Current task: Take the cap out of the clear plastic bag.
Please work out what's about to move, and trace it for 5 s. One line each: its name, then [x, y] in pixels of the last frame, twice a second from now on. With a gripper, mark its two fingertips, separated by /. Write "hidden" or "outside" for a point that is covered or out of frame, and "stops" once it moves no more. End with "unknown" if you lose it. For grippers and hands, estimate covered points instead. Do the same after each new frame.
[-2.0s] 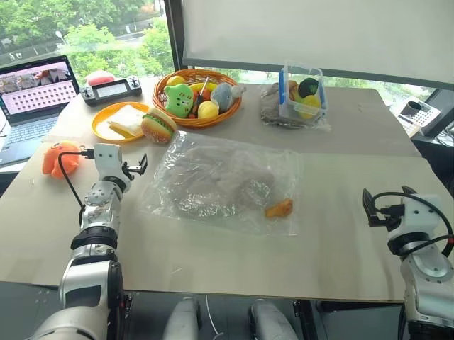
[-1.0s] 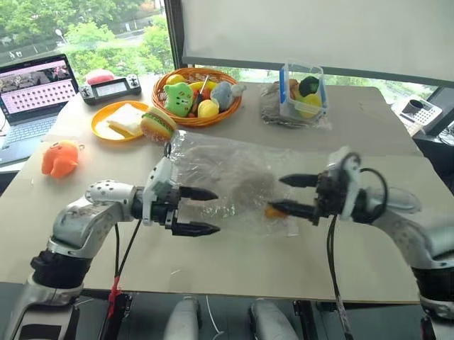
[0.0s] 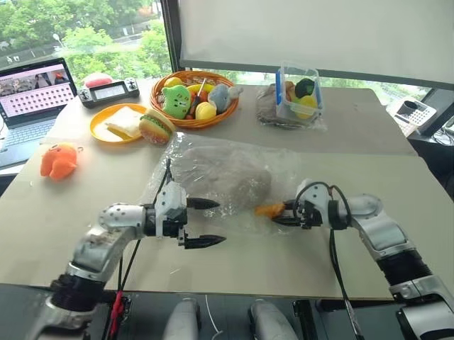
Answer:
toy chicken drumstick: [270, 210] [316, 186] [361, 162] [386, 159] [399, 176] [399, 183] [407, 190] [400, 187] [401, 188] [407, 192] [405, 190]
clear plastic bag: [223, 183] [226, 184] [228, 185] [223, 184] [230, 185] [228, 183] [237, 183] [230, 182] [222, 182] stops
beige cap: [220, 180] [222, 180] [223, 181] [220, 181] [226, 181] [225, 181] [233, 181] [226, 181] [216, 180] [220, 182] [221, 182]
left gripper: [221, 205]/[227, 238] [223, 206]/[231, 239] [225, 207]/[234, 240] [231, 210]/[239, 242] [249, 216]/[255, 249] [271, 217]/[275, 251] [295, 213]/[298, 241] [283, 218]/[284, 223] [230, 223]/[231, 225] [215, 223]/[215, 226] [245, 217]/[244, 228]
right gripper: [279, 205]/[271, 219] [321, 184]/[314, 194] [364, 163]/[356, 168] [380, 165]/[370, 170] [352, 203]/[337, 216] [329, 254]/[315, 278] [324, 252]/[304, 272] [321, 252]/[300, 271] [311, 244]/[291, 262] [307, 242]/[287, 260] [310, 241]/[289, 258]

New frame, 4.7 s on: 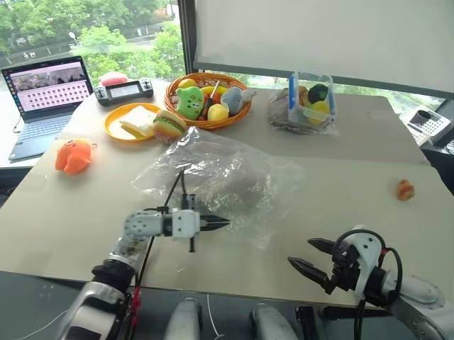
toy chicken drumstick: [405, 190] [405, 191] [405, 192] [399, 188] stops
clear plastic bag: [223, 183] [225, 184] [227, 184] [220, 181] [209, 176] [189, 178] [177, 190] stops
beige cap: [220, 181] [222, 182] [223, 182] [215, 180] [204, 177] [185, 177] [174, 181] stops
left gripper: [231, 220]/[231, 223] [254, 215]/[253, 231] [278, 209]/[276, 240] [273, 217]/[273, 229] [250, 219]/[250, 221] [206, 226]/[206, 228] [174, 236]/[172, 250] [187, 225]/[187, 257] [199, 223]/[205, 250] [192, 214]/[203, 241] [193, 217]/[199, 229]
right gripper: [307, 241]/[287, 258] [312, 241]/[291, 258] [316, 242]/[294, 258] [317, 240]/[295, 256] [316, 239]/[294, 255] [309, 237]/[288, 253] [300, 233]/[281, 250] [295, 230]/[279, 248] [296, 229]/[280, 248] [298, 232]/[281, 250] [287, 229]/[272, 252]

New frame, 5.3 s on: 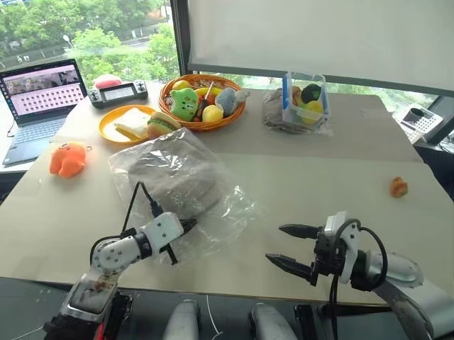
left gripper: [196, 220]/[197, 222] [201, 213]/[204, 227] [203, 215]/[210, 243] [210, 220]/[219, 253] [208, 212]/[222, 243] [199, 196]/[219, 224] [193, 221]/[210, 249] [208, 271]/[221, 282] [175, 234]/[192, 235] [147, 219]/[171, 225] [128, 199]/[152, 214]
right gripper: [278, 227]/[265, 254] [277, 229]/[263, 255] [277, 230]/[262, 254] [275, 229]/[260, 253] [273, 228]/[259, 251] [269, 226]/[257, 249] [267, 225]/[255, 246] [267, 227]/[255, 251] [268, 227]/[256, 251] [267, 224]/[255, 247] [262, 222]/[249, 244]

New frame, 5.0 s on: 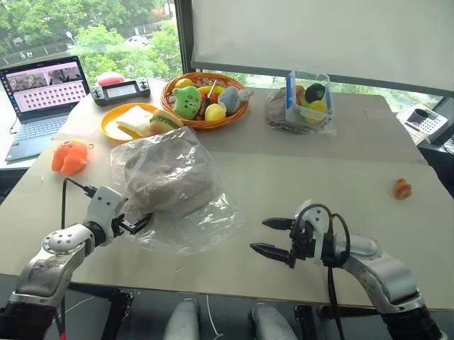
clear plastic bag: [175, 191] [171, 198] [174, 197] [171, 193] [172, 189] [173, 185] [177, 182] [173, 181] [174, 181] [178, 182] [185, 185]
beige cap: [172, 178] [169, 180] [172, 181] [170, 180] [171, 180] [172, 179] [176, 179] [171, 178] [172, 181] [180, 189] [192, 198]
left gripper: [128, 199]/[152, 214] [162, 188]/[184, 222] [173, 223]/[189, 259] [169, 203]/[186, 234] [175, 190]/[187, 211] [182, 178]/[188, 189] [189, 169]/[192, 173] [191, 170]/[193, 174] [193, 171]/[195, 174] [195, 174]/[197, 178] [195, 177]/[197, 181]
right gripper: [262, 222]/[249, 244] [259, 223]/[248, 245] [258, 223]/[247, 246] [259, 223]/[248, 246] [238, 218]/[227, 244] [216, 214]/[206, 242] [216, 188]/[204, 214] [201, 186]/[194, 204] [200, 192]/[199, 195] [209, 196]/[208, 198] [218, 200]/[217, 202]

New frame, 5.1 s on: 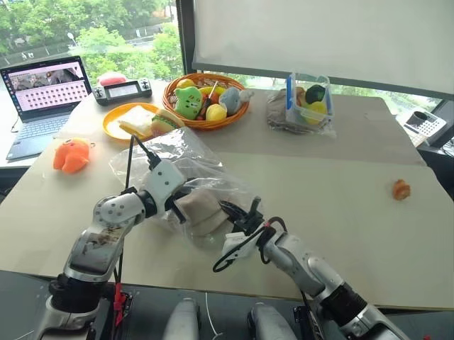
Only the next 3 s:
clear plastic bag: [187, 186] [187, 186] [183, 183] [214, 207] [214, 213] stops
beige cap: [194, 200] [205, 209] [233, 198] [381, 34] [257, 178] stops
left gripper: [195, 178]/[197, 181] [196, 181]/[199, 184] [199, 184]/[200, 187] [213, 210]/[213, 213] [221, 209]/[220, 212] [217, 203]/[217, 228] [152, 185]/[178, 197]
right gripper: [220, 200]/[219, 203] [236, 209]/[235, 212] [272, 196]/[269, 202] [401, 61]/[395, 63] [285, 195]/[283, 197] [305, 200]/[290, 217] [365, 186]/[333, 192]

